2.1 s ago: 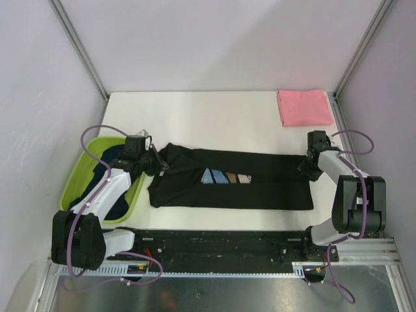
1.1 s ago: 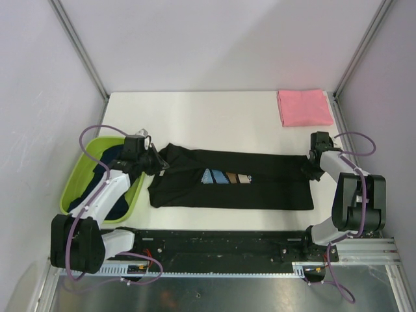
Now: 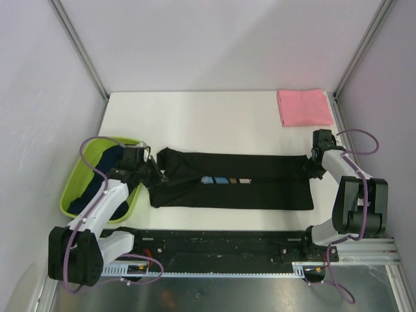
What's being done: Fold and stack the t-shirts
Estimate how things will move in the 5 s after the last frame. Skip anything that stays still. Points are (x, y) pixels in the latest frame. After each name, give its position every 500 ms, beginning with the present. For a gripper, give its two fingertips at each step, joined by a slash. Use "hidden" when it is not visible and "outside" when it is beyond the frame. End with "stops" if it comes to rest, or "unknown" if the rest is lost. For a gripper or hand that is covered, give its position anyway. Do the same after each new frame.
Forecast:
robot's left gripper: (167, 179)/(167, 179) (168, 184)/(168, 184) (173, 189)/(173, 189) (172, 190)/(172, 190) (172, 192)/(172, 192) (173, 194)/(173, 194) (175, 192)/(175, 192) (174, 198)/(177, 197) (176, 175)/(181, 173) (177, 179)/(183, 177) (185, 177)/(185, 177)
robot's right gripper: (311, 175)/(311, 175) (311, 176)/(311, 176) (311, 176)/(311, 176) (312, 167)/(320, 174) (300, 162)/(304, 165) (303, 168)/(305, 170) (305, 166)/(307, 168) (306, 165)/(309, 167) (307, 156)/(310, 159) (301, 155)/(304, 157) (296, 155)/(299, 157)

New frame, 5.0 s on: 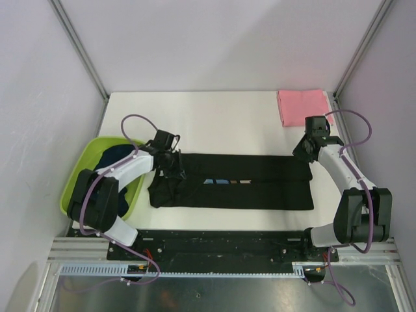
robot's left gripper: (185, 177)/(185, 177) (199, 192)/(199, 192) (195, 191)/(203, 192) (170, 200)/(175, 198) (171, 200)/(177, 197) (170, 202)/(177, 199) (173, 203)/(180, 199) (180, 204)/(184, 203) (182, 204)/(182, 204) (183, 212)/(183, 212) (183, 212)/(183, 212)
robot's right gripper: (296, 155)/(299, 157) (289, 155)/(292, 157) (261, 160)/(264, 161) (210, 183)/(213, 183) (192, 187)/(198, 186) (192, 190)/(198, 190) (200, 191)/(200, 191) (205, 191)/(205, 191) (207, 189)/(212, 189) (208, 191)/(215, 191) (210, 192)/(211, 192)

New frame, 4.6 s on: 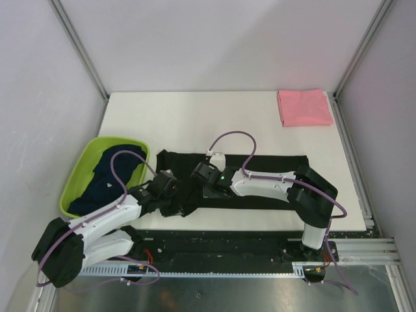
robot's left gripper: (183, 212)/(183, 212) (183, 213)/(183, 213) (182, 211)/(182, 211) (180, 200)/(180, 200) (172, 189)/(172, 189) (168, 182)/(168, 182) (159, 175)/(168, 172) (174, 177)/(174, 177) (171, 181)/(171, 181) (166, 174)/(170, 172) (177, 177)/(181, 174)
robot's right gripper: (208, 192)/(215, 192) (212, 193)/(212, 193) (216, 195)/(216, 195) (214, 197)/(214, 197) (211, 194)/(211, 194) (206, 172)/(206, 172) (200, 161)/(207, 162) (197, 170)/(201, 170) (202, 179)/(204, 179) (203, 178)/(206, 178) (217, 160)/(224, 161)

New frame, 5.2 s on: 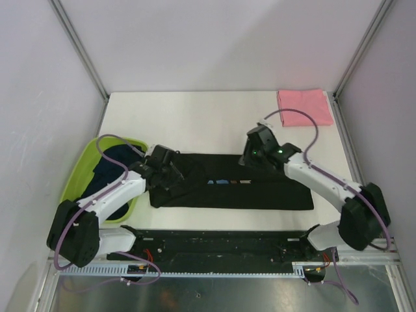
black t-shirt: (230, 181) (230, 181) (230, 181) (230, 181) (231, 179) (233, 176) (235, 166) (230, 155) (225, 151) stops
robot's left gripper: (177, 182)/(182, 178) (179, 188)/(186, 180) (170, 195)/(177, 183) (165, 202)/(173, 190) (167, 198)/(175, 187) (170, 180)/(179, 172) (173, 149)/(182, 144) (174, 123)/(184, 119) (163, 118)/(175, 113) (165, 112)/(178, 107) (196, 161)/(207, 159)
robot's right gripper: (240, 162)/(247, 164) (270, 172)/(277, 176) (275, 176)/(282, 181) (274, 180)/(281, 184) (277, 179)/(284, 184) (280, 177)/(287, 182) (282, 173)/(288, 178) (280, 173)/(286, 178) (278, 170)/(285, 175) (279, 171)/(286, 176) (284, 174)/(289, 178)

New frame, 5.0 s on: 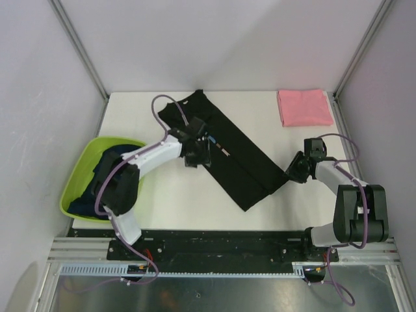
black t-shirt: (224, 150) (224, 150) (224, 150) (224, 150) (223, 150) (222, 152) (216, 159) (210, 165) stops
robot's left gripper: (197, 166)/(208, 164) (220, 197)/(232, 195) (233, 212)/(243, 206) (239, 212)/(247, 206) (244, 209)/(246, 208) (238, 212)/(238, 212) (210, 225)/(210, 225) (201, 230)/(201, 230) (200, 231)/(200, 231) (199, 232)/(199, 232) (196, 233)/(200, 231)
robot's right gripper: (284, 174)/(290, 178) (288, 171)/(293, 174) (290, 171)/(295, 175) (292, 172)/(297, 175) (292, 172)/(297, 175) (290, 172)/(295, 175) (269, 185)/(274, 187) (256, 206)/(261, 207) (255, 212)/(261, 213) (251, 215)/(257, 216) (252, 216)/(259, 217)

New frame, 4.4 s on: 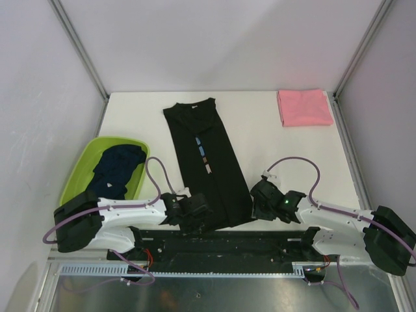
black t-shirt: (209, 166) (209, 166) (209, 166) (208, 165) (206, 155) (203, 142) (203, 138) stops
robot's left gripper: (199, 232)/(199, 232) (197, 233)/(200, 232) (197, 232)/(200, 231) (199, 228)/(199, 228) (195, 200)/(195, 200) (189, 158)/(189, 158) (182, 145)/(182, 145) (181, 144)/(181, 144) (172, 145)/(181, 139) (179, 138)/(179, 137) (192, 147)/(192, 147)
robot's right gripper: (251, 215)/(257, 216) (252, 216)/(259, 217) (250, 215)/(254, 215) (253, 216)/(253, 216) (239, 182)/(239, 182) (223, 141)/(223, 141) (221, 126)/(221, 126) (221, 127)/(221, 127) (216, 122)/(223, 124) (218, 129)/(220, 130) (213, 128)/(215, 129)

